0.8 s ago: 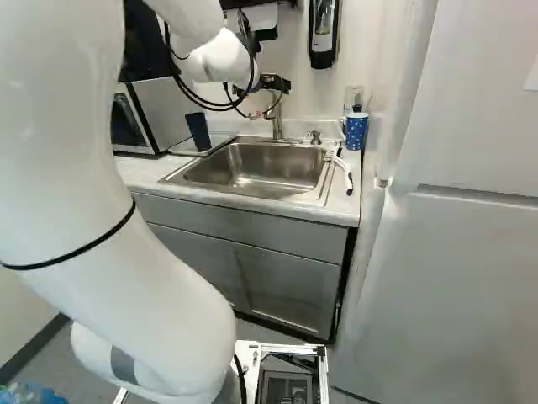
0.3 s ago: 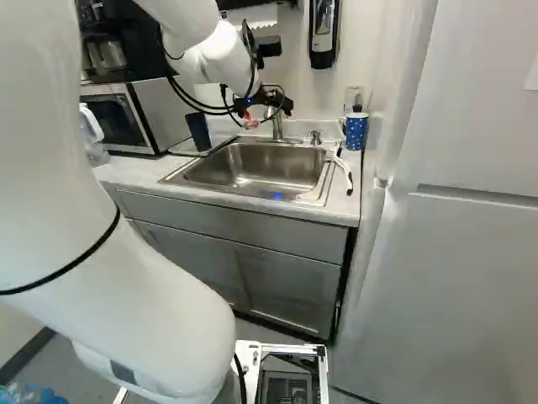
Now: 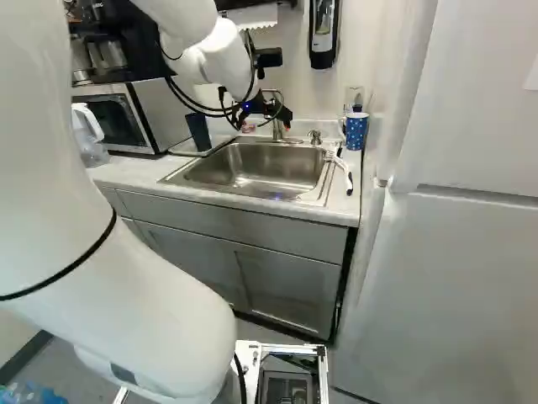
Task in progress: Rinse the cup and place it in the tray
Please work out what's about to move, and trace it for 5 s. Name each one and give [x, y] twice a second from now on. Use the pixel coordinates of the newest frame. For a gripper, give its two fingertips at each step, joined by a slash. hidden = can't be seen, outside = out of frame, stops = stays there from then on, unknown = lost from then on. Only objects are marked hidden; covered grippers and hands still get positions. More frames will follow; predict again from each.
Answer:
black gripper with orange fingertips: [245, 129]/[287, 130] [245, 141]/[286, 141] stops

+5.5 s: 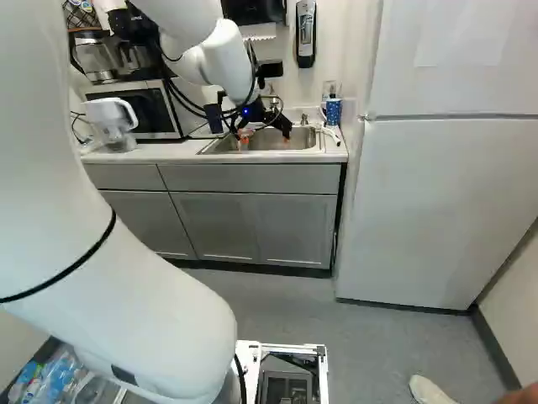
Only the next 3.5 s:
black gripper with orange fingertips: [245, 144]/[286, 142] [244, 147]/[284, 147] [241, 152]/[282, 153] [238, 161]/[277, 161] [234, 170]/[273, 170] [229, 179]/[269, 180] [227, 186]/[267, 187] [225, 193]/[265, 194]

